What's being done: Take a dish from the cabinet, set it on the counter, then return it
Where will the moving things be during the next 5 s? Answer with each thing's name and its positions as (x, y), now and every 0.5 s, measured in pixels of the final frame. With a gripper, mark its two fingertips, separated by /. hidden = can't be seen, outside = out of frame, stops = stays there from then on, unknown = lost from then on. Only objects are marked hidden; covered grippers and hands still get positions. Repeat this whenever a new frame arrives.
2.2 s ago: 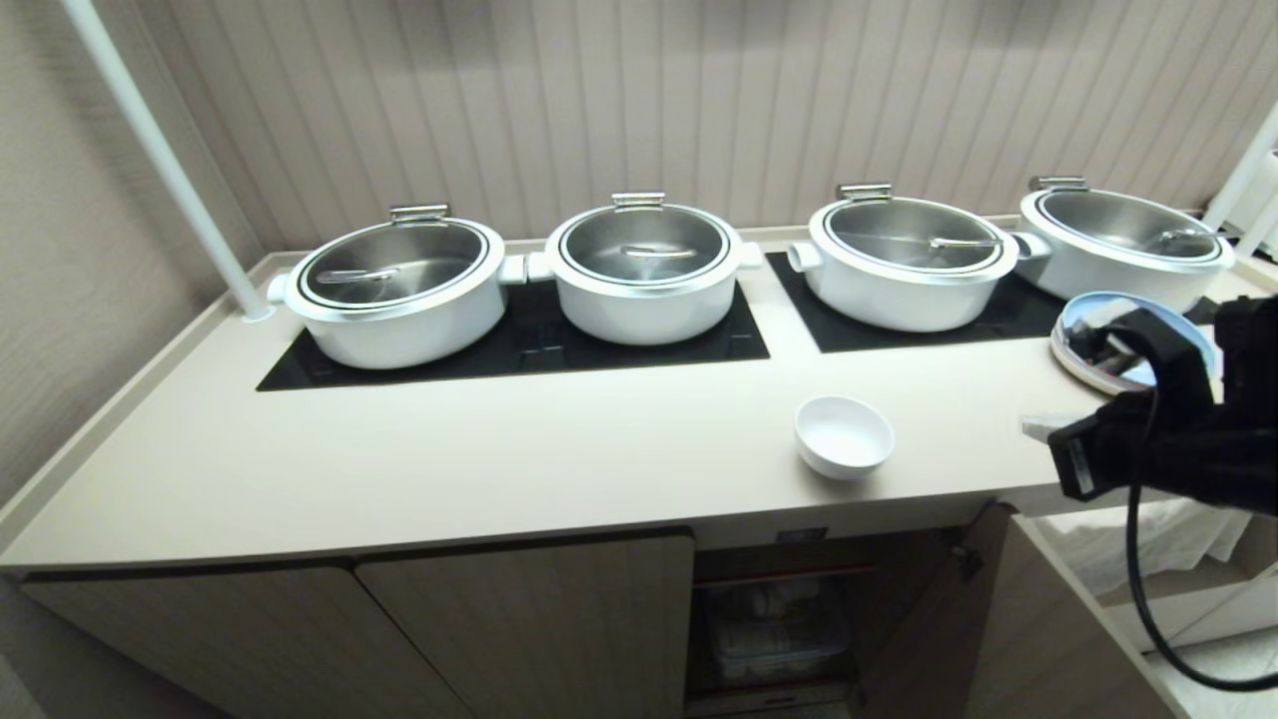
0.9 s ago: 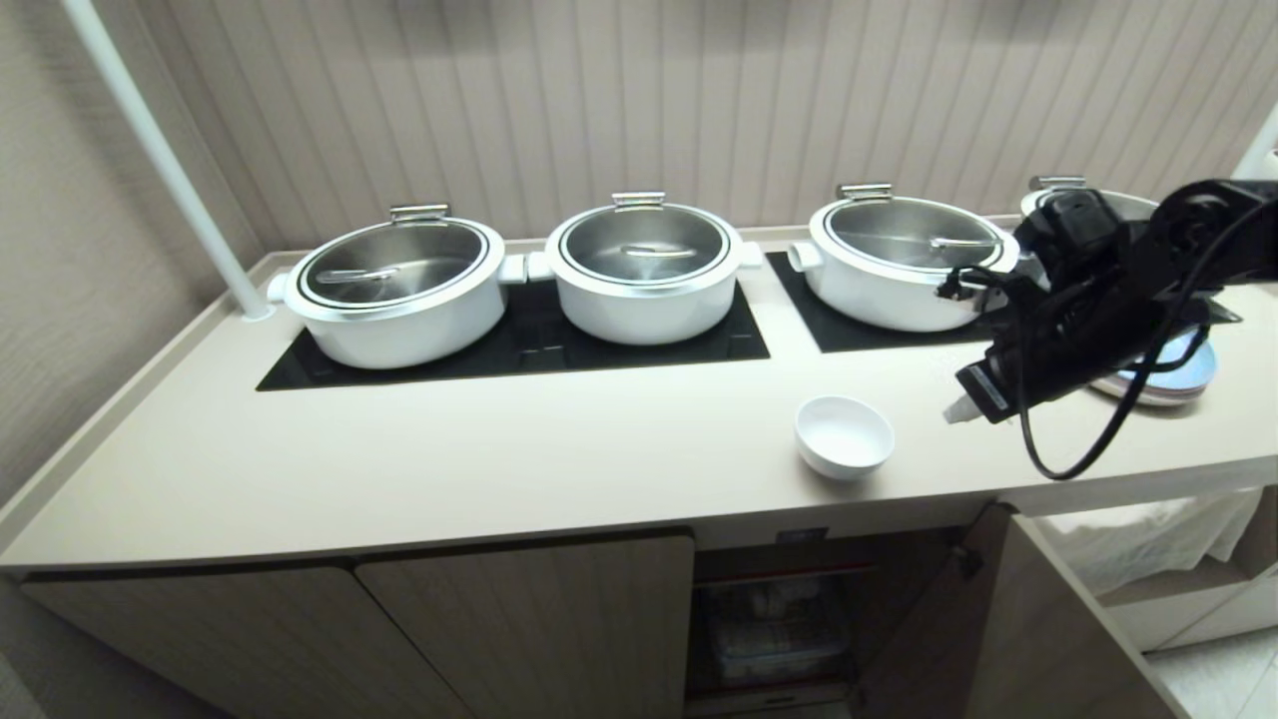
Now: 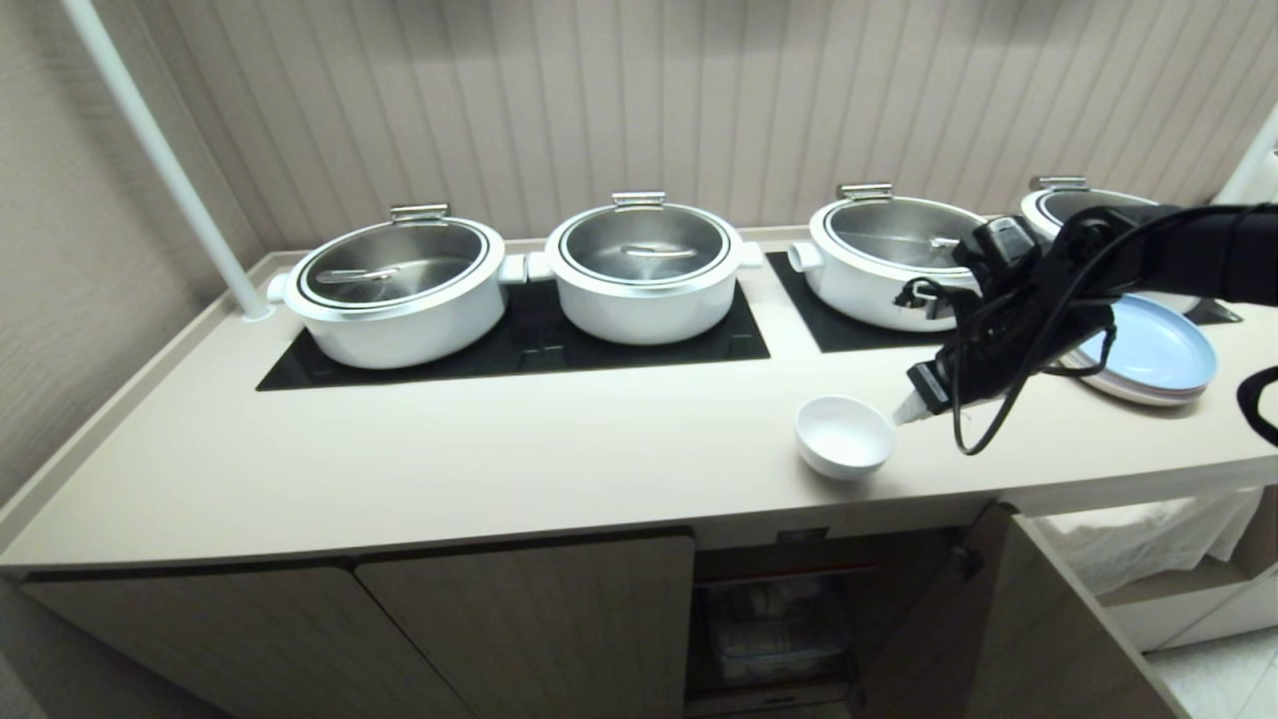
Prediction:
robot's right gripper: (900, 421)/(923, 414) (885, 430)/(933, 415) (863, 424)/(925, 414) (850, 428)/(916, 419) (846, 437)/(914, 428) (841, 445)/(908, 435) (837, 446)/(903, 436) (836, 447)/(903, 437) (850, 445)/(888, 440) (864, 441)/(872, 440) (864, 439)/(871, 438)

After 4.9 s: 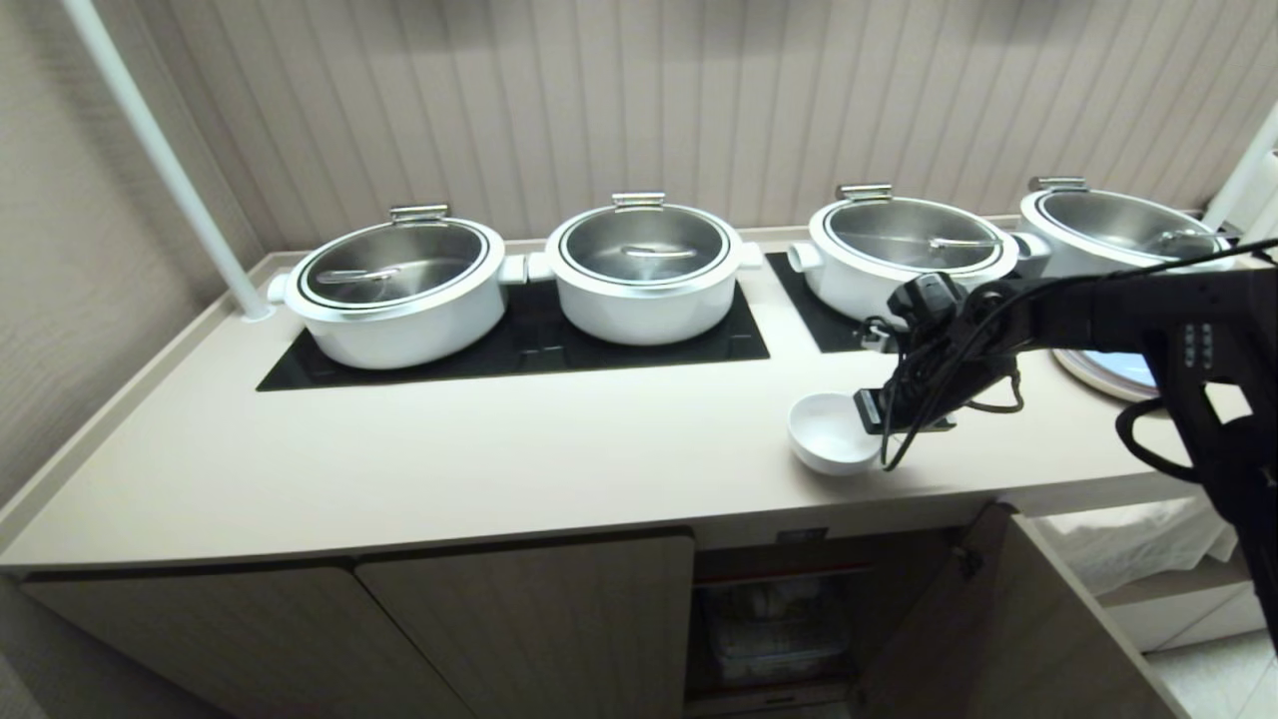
small white bowl: (837, 433) (839, 433) (852, 433) (868, 439) (887, 467) (919, 506) (952, 547) (993, 608) (1036, 673) (1072, 715) hidden
robot's right gripper: (865, 440)/(872, 439) (867, 433)/(874, 433) (881, 428)/(888, 428) (899, 440)/(907, 441) (919, 471)/(928, 472) (944, 501)/(954, 502) (985, 546)/(995, 547) (1023, 596)/(1034, 597) (1067, 673)/(1078, 673) outside outside

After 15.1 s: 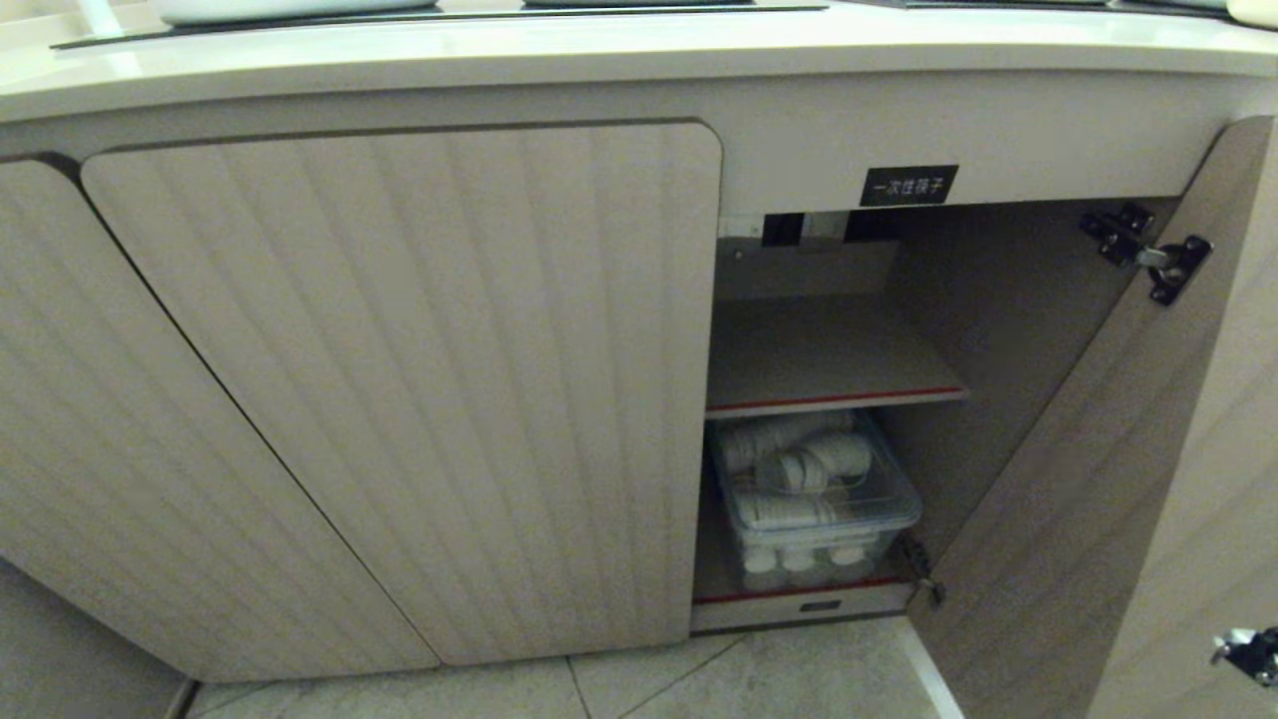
small white bowl: hidden hidden hidden (1033, 656) (977, 603) (939, 557) (911, 507) (896, 474) (893, 450) (899, 430) (911, 401)
robot's right gripper: outside outside outside (1069, 660)/(1081, 662) (1013, 611)/(1025, 614) (975, 580)/(987, 584) (952, 528)/(963, 533) (936, 500)/(946, 505) (931, 471)/(940, 477) (937, 457)/(946, 464) (946, 431)/(954, 438)

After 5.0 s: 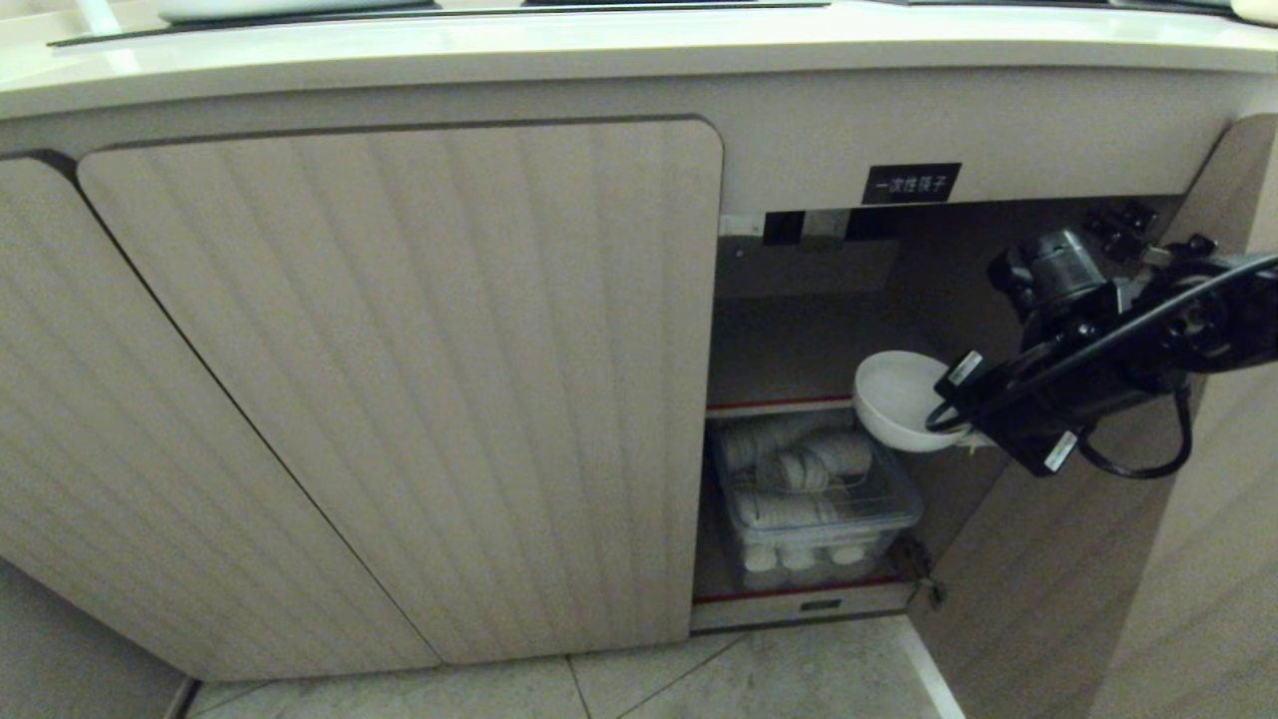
small white bowl: (911, 401) (903, 383) (895, 368) (885, 371) (874, 374) (865, 373) (861, 367) (857, 360) stops
robot's right gripper: (946, 431)/(954, 438) (941, 404)/(949, 410) (927, 395)/(935, 401) (909, 396)/(916, 402) (898, 396)/(905, 402) (893, 400)/(900, 406) (886, 384)/(892, 389) stops

